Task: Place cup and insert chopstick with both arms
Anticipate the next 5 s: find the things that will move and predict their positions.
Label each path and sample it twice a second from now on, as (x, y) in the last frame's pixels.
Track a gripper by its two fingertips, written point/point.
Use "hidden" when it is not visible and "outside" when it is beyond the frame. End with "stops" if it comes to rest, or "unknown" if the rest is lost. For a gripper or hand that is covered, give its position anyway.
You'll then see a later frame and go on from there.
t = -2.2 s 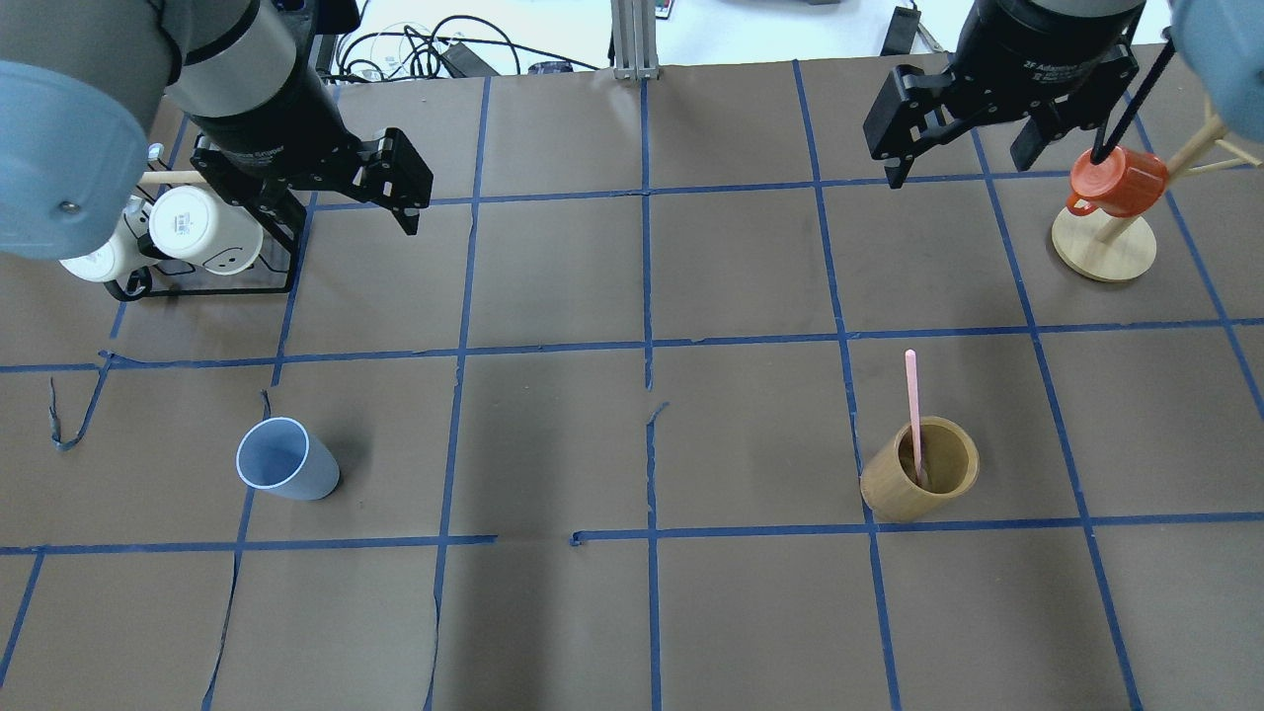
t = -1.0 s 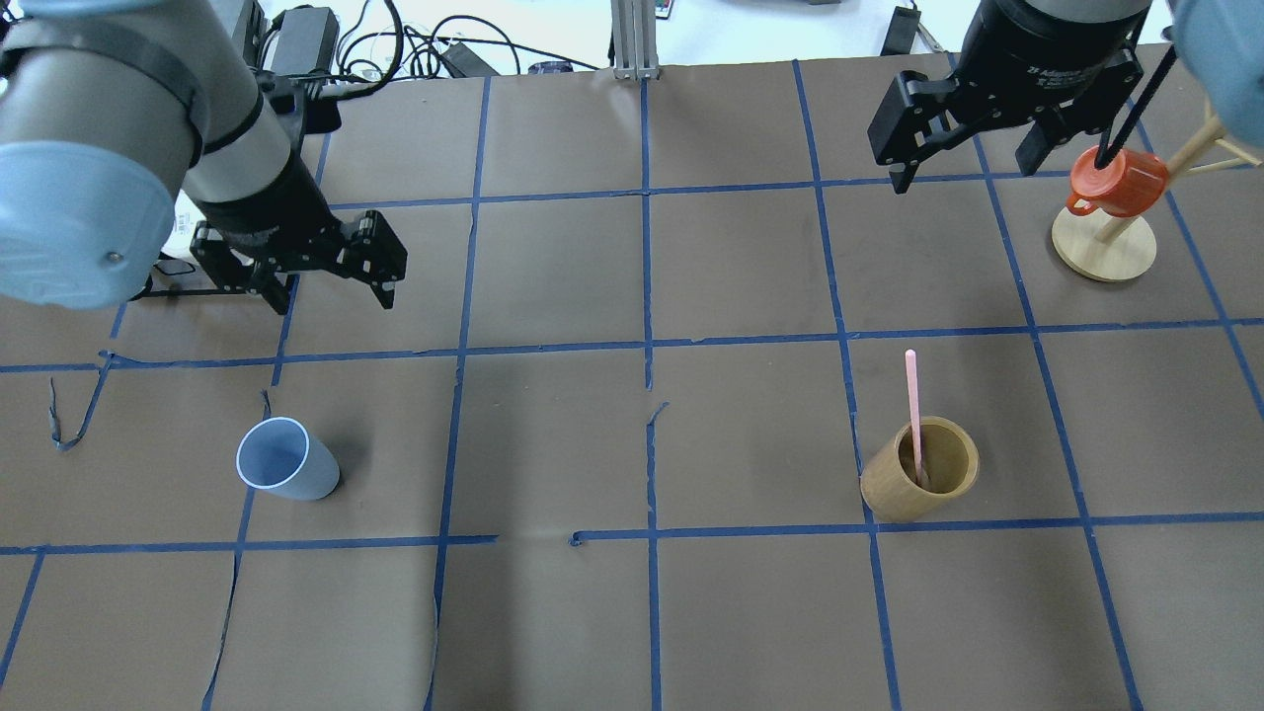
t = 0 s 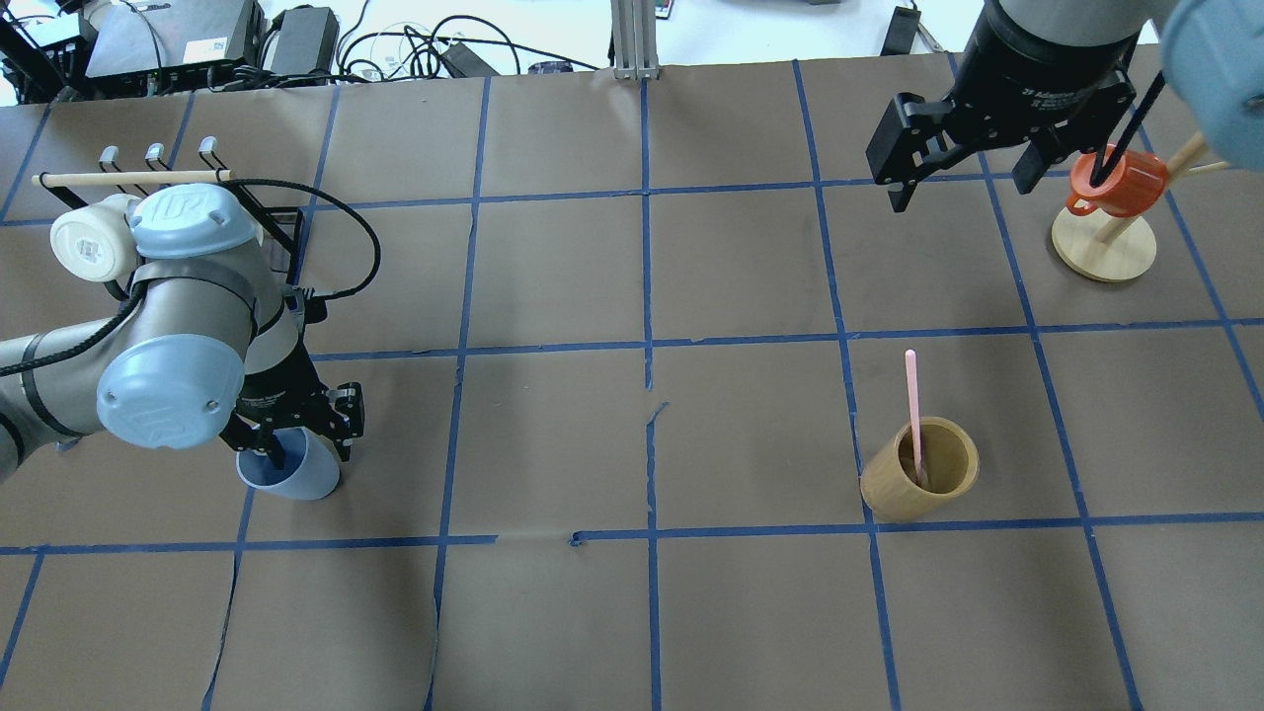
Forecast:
light blue cup: (286, 458) (304, 446) (359, 436) (493, 438) (639, 464) (647, 463) (656, 461) stops
pink chopstick: (914, 421) (914, 421) (914, 421) (914, 421) (915, 421) (916, 421) (917, 422) (919, 422) (928, 403) (901, 350) (811, 323)
robot's left gripper: (278, 461)/(351, 451) (321, 453)/(326, 452) (402, 404)/(406, 402) (566, 417)/(568, 415) (669, 437)/(671, 435) (644, 443)/(678, 408) (537, 390)/(616, 346) (344, 335)/(457, 323) (255, 251)/(363, 262) (290, 215)/(394, 212) (292, 215)/(396, 209)
robot's right gripper: (901, 201)/(1016, 185) (905, 286)/(1006, 259) (892, 357)/(972, 315) (885, 408)/(958, 365) (877, 401)/(948, 359) (884, 397)/(941, 364) (894, 391)/(932, 372) (906, 382)/(918, 376) (918, 347)/(926, 343) (918, 273)/(927, 269) (782, 234)/(791, 230)

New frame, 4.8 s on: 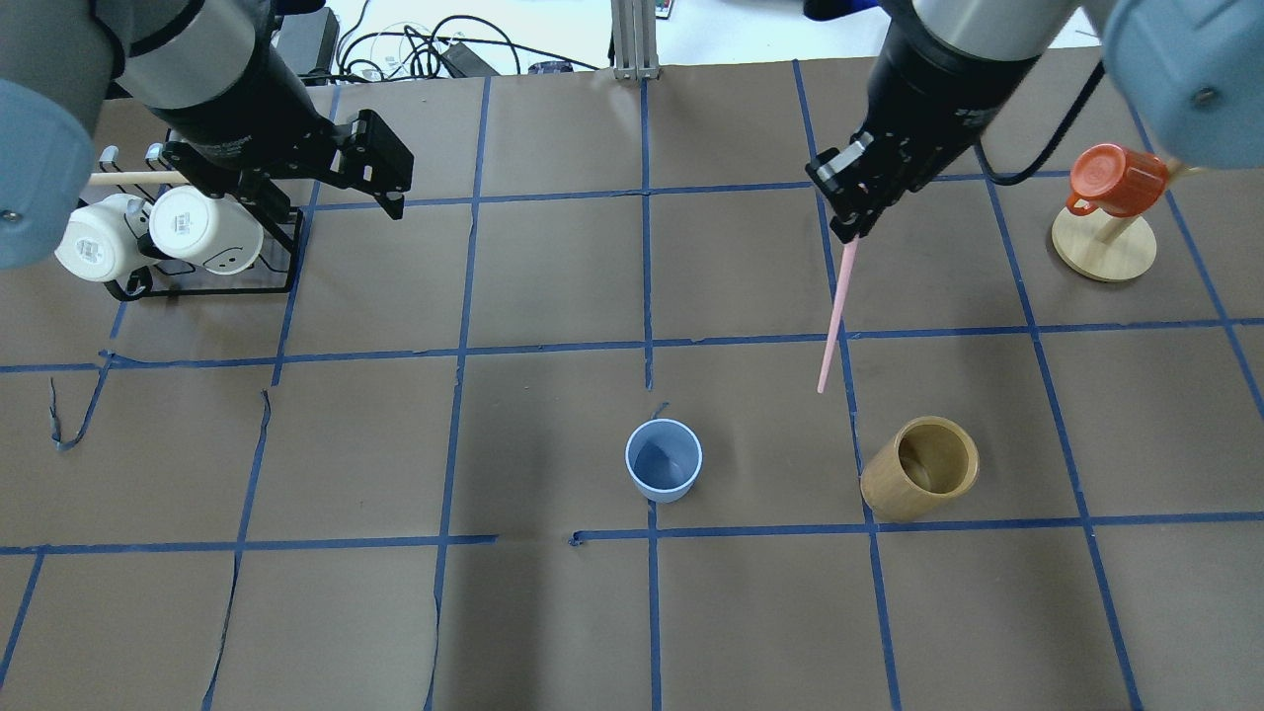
pink chopstick: (837, 310) (754, 352) (671, 394) (656, 408) stops
robot's right gripper: (839, 233)/(848, 229) (672, 294)/(682, 290) (647, 356)/(656, 352) (654, 382)/(662, 378) (655, 389)/(662, 385) (640, 348)/(677, 331) (681, 264)/(764, 236) (838, 209)/(943, 189) (847, 165)/(955, 149) (856, 180)/(966, 167) (892, 178)/(1006, 166)

